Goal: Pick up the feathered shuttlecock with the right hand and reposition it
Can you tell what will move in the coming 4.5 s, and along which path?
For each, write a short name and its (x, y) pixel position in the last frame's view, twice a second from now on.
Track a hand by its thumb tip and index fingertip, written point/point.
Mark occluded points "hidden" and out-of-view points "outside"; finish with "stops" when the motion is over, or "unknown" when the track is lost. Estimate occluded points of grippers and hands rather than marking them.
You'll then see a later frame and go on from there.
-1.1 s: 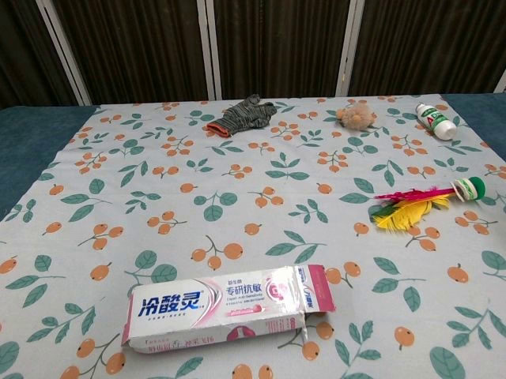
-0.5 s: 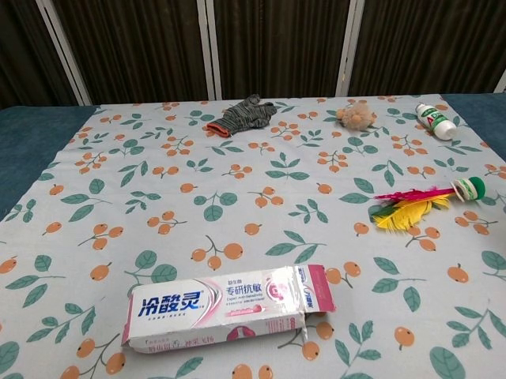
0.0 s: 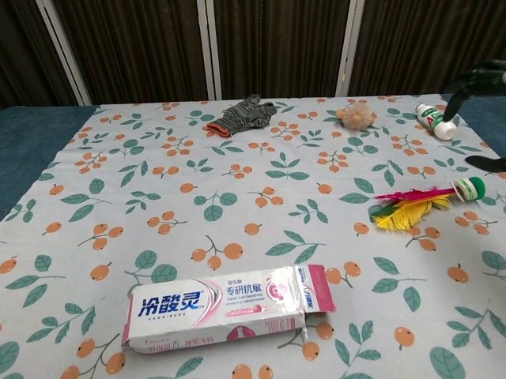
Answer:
colorful feathered shuttlecock: (424, 204) (424, 204) (424, 203) (424, 202) (424, 200) (423, 198) (408, 175) (352, 148) (366, 148) (368, 148)
right five-fingered robot hand: (466, 159)/(445, 120) (389, 196)/(381, 173) (381, 196)/(380, 180) (384, 194)/(387, 183) (385, 193)/(389, 185) (381, 188)/(387, 185) (378, 148)/(382, 144) (413, 74)/(420, 70) (431, 73)/(436, 68) outside

